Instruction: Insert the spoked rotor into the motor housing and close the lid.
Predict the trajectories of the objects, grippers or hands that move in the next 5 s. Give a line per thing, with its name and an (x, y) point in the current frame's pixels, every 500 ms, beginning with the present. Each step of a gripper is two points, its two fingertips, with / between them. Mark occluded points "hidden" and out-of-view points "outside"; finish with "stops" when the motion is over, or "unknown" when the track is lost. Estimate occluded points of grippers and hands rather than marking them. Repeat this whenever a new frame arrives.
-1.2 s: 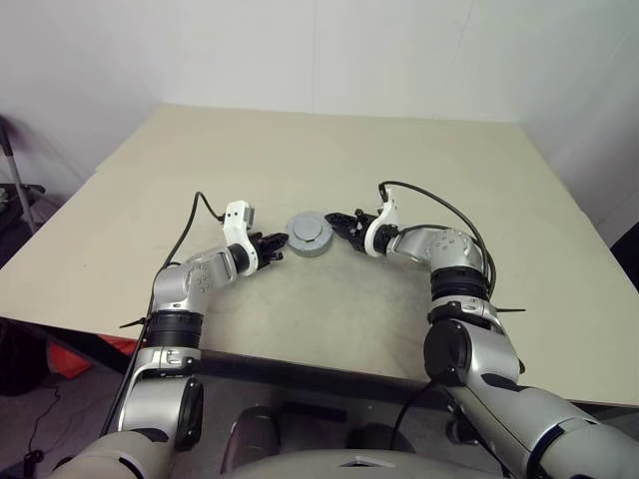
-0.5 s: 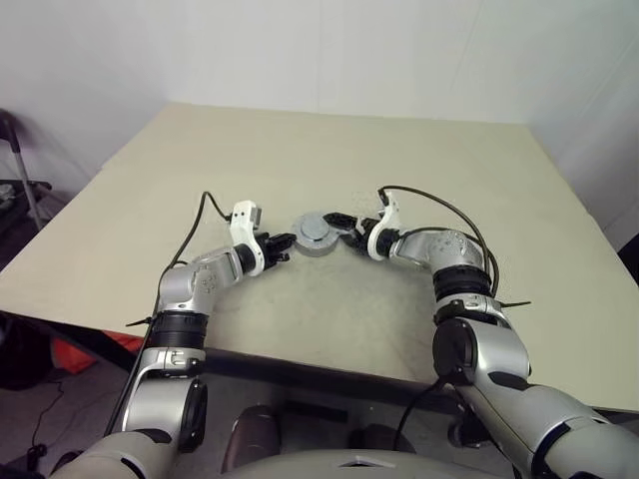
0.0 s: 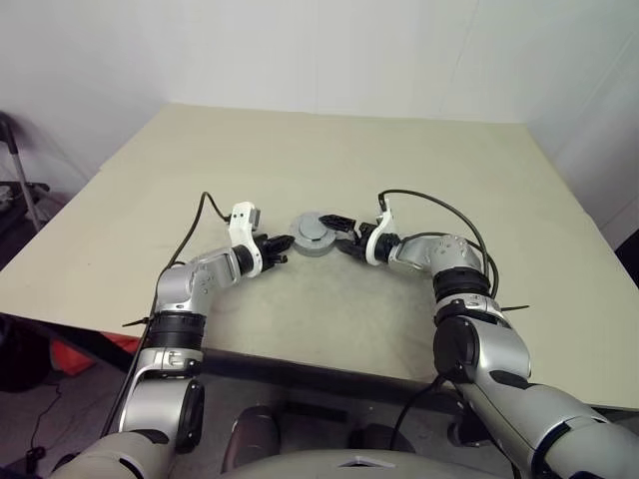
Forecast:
gray round motor housing with lid: (313, 234) (307, 232) (302, 231) (301, 230) (286, 219) (278, 182) (276, 191) (275, 200) (275, 203) (246, 218) (194, 225)
left gripper: (295, 238)/(286, 256) (288, 240)/(281, 258) (284, 241)/(277, 258) (283, 238)/(276, 257) (244, 216)/(238, 237) (248, 208)/(241, 228) (257, 198)/(251, 219) (266, 189)/(261, 210) (263, 192)/(259, 212) (233, 204)/(231, 226) (178, 212)/(180, 234)
right gripper: (318, 219)/(334, 242) (313, 222)/(327, 241) (309, 226)/(321, 241) (308, 224)/(321, 241) (297, 212)/(305, 233) (293, 174)/(300, 197) (290, 181)/(299, 203) (288, 189)/(298, 210) (288, 187)/(299, 208) (294, 182)/(306, 205) (295, 183)/(307, 205)

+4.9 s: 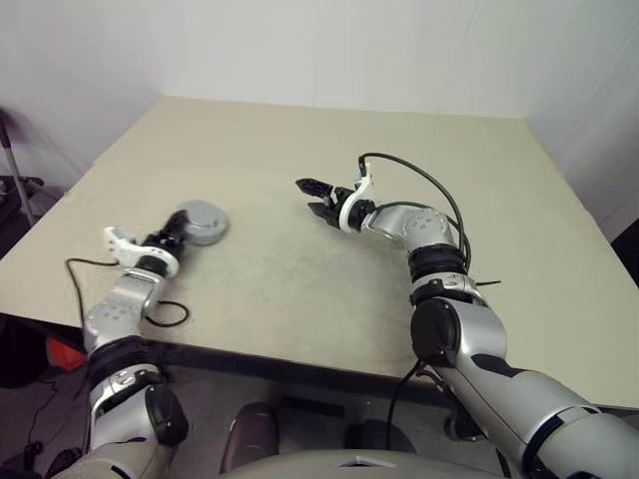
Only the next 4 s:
gray round motor housing with lid: (202, 223) (164, 234) (162, 234) (159, 235) (155, 239) stops
left gripper: (185, 211)/(187, 233) (149, 218)/(153, 241) (136, 196)/(136, 223) (262, 215)/(239, 212) (302, 224)/(272, 211) (301, 224)/(271, 211) (298, 223)/(268, 211) (293, 223)/(263, 212) (292, 221)/(262, 211)
right gripper: (296, 182)/(308, 205) (291, 187)/(305, 208) (291, 200)/(309, 213) (338, 199)/(357, 191) (361, 230)/(380, 213) (361, 237)/(379, 219) (356, 237)/(375, 218) (353, 234)/(372, 215) (352, 230)/(372, 213)

